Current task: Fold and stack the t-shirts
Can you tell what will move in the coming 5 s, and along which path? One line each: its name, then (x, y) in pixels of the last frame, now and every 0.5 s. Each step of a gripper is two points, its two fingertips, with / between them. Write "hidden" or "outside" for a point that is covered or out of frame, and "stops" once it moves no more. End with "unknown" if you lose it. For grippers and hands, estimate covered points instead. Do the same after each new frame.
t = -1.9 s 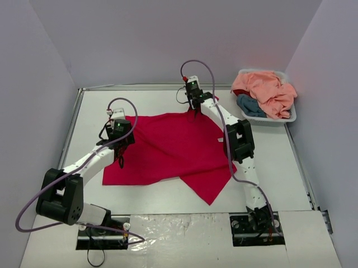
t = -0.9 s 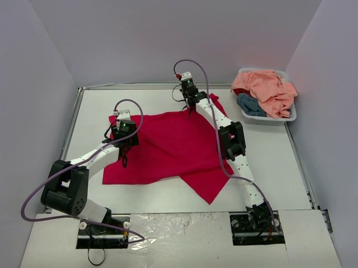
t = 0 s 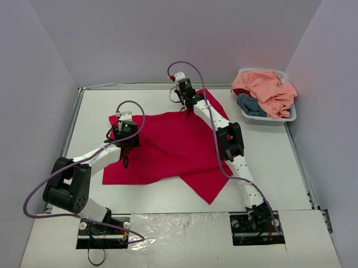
red t-shirt: (177, 146) (177, 146) (177, 146) (177, 146) (177, 146) (177, 146) (178, 145) (182, 140) (184, 137) stops
robot's right gripper: (185, 97)/(185, 97) (180, 106)/(192, 100) (183, 101)/(195, 96) (202, 99)/(202, 99) (204, 103)/(204, 103) (204, 108)/(204, 108) (205, 108)/(205, 108) (212, 102)/(212, 102) (217, 100)/(217, 100) (213, 100)/(215, 100) (207, 91)/(212, 92)

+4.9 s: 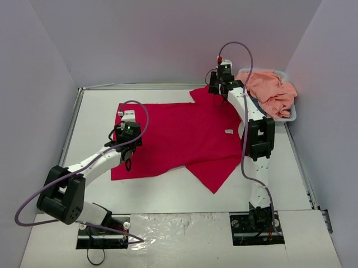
robot's left gripper: (125, 138)/(134, 137) (123, 141)/(132, 140) (123, 145)/(132, 144) (124, 146)/(133, 145) (124, 146)/(133, 145) (124, 146)/(134, 145) (124, 146)/(134, 145) (125, 146)/(134, 145) (126, 147)/(135, 146) (133, 150)/(133, 150) (135, 150)/(135, 150)
robot's right gripper: (210, 90)/(215, 90) (193, 124)/(198, 123) (197, 155)/(201, 153) (197, 174)/(200, 173) (195, 181)/(198, 179) (195, 180)/(197, 179) (198, 183)/(199, 182) (198, 186)/(199, 185) (197, 179)/(197, 179) (200, 180)/(200, 180) (200, 179)/(200, 179)

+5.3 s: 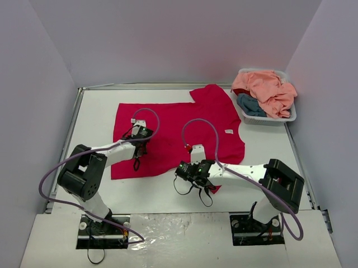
red t-shirt: (184, 137) (184, 137) (184, 137) (184, 138) (183, 139) (183, 141) (183, 144) stops
robot's right gripper: (201, 177)/(201, 177) (204, 178)/(204, 178) (205, 178)/(205, 178) (206, 183)/(206, 183) (204, 190)/(204, 190) (204, 198)/(204, 198) (210, 205)/(210, 205) (215, 205)/(215, 205) (205, 199)/(205, 199) (201, 157)/(201, 157) (221, 133)/(221, 133)

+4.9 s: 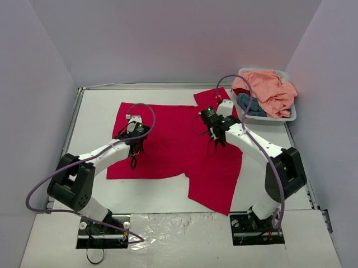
red t-shirt: (182, 146) (182, 146) (182, 143) (180, 138) (179, 133) stops
robot's left gripper: (131, 147)/(133, 147) (129, 144)/(129, 144) (131, 142)/(131, 142) (127, 137)/(127, 137) (128, 130)/(128, 130) (126, 130)/(126, 129) (123, 124)/(127, 122) (121, 149)/(125, 148) (114, 155)/(119, 154) (107, 163)/(112, 161) (106, 165)/(111, 163)
robot's right gripper: (220, 134)/(220, 134) (214, 134)/(214, 134) (212, 129)/(212, 129) (209, 123)/(209, 123) (205, 116)/(205, 116) (204, 115)/(204, 115) (206, 118)/(209, 118) (201, 142)/(205, 142) (202, 155)/(207, 154) (205, 160)/(210, 160) (204, 161)/(209, 160)

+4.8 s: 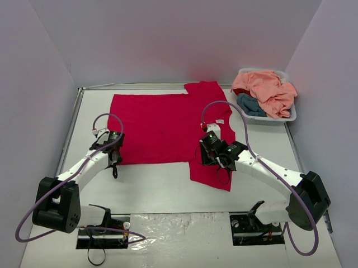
robot's right gripper: (204, 161)/(209, 160) (204, 161)/(209, 161) (203, 163)/(208, 162) (202, 164)/(207, 163) (201, 165)/(206, 164) (200, 166)/(206, 164) (200, 167)/(205, 165) (205, 172)/(209, 172) (211, 181)/(215, 181) (210, 188)/(216, 189) (216, 190)/(222, 191)

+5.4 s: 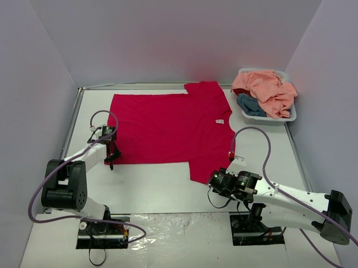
robot's right gripper: (218, 189)/(224, 191) (214, 187)/(227, 189) (210, 179)/(229, 185) (212, 177)/(230, 183) (204, 187)/(225, 186) (211, 204)/(232, 201) (211, 222)/(233, 216) (211, 237)/(233, 230) (203, 222)/(225, 219) (207, 198)/(228, 201) (208, 188)/(229, 193)

